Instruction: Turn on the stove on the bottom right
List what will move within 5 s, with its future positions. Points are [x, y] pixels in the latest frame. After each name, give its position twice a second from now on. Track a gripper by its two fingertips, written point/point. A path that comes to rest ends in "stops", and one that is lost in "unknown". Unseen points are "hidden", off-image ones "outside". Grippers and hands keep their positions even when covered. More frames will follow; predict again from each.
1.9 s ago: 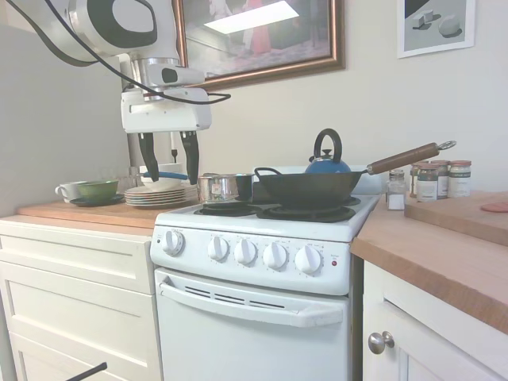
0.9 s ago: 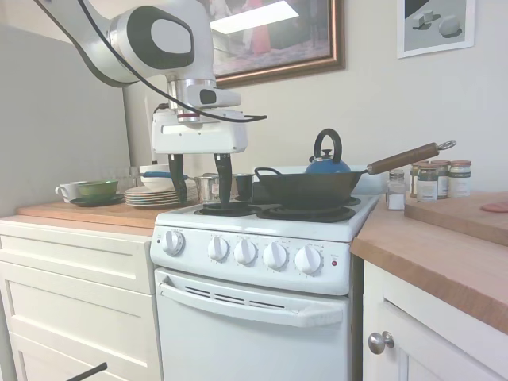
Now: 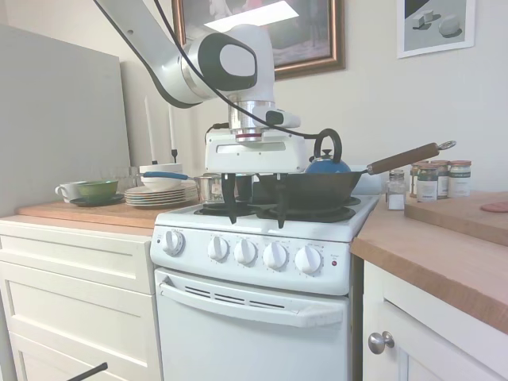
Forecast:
gripper: [275, 220]/[238, 217] [276, 225]/[249, 223] [282, 234]/[267, 233] [289, 238]/[288, 238] [292, 244]/[292, 244] [301, 246]/[301, 246] [300, 250]/[300, 250] [299, 247]/[299, 247] [303, 238]/[303, 238] [308, 248]/[308, 248] [308, 249]/[308, 249]

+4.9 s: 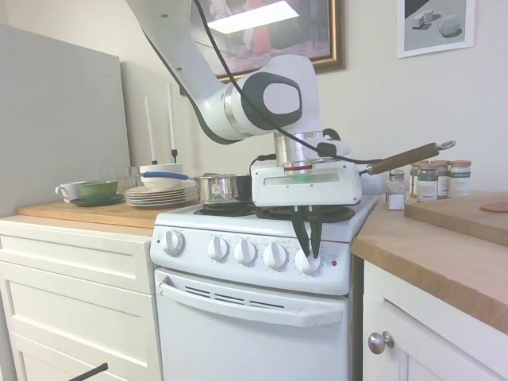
gripper: [308, 250]/[308, 250] [307, 249]/[307, 249] [304, 246]/[304, 246] [289, 255]/[289, 255] [289, 250]/[289, 250] [292, 247]/[292, 247] [296, 246]/[296, 246] [295, 250]/[295, 250] [294, 254]/[294, 254] [292, 260]/[292, 260] [295, 269]/[295, 269]

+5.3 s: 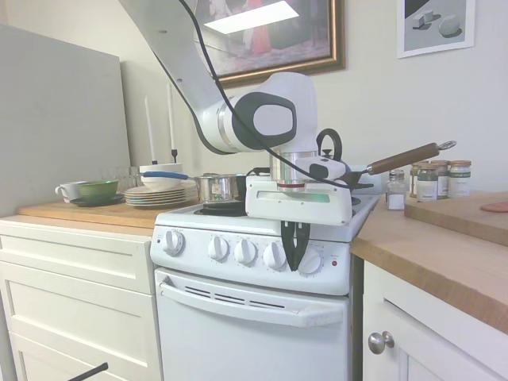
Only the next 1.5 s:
gripper: [296, 264]/[296, 264] [270, 255]/[270, 255] [239, 248]/[239, 248] [225, 244]/[218, 243]

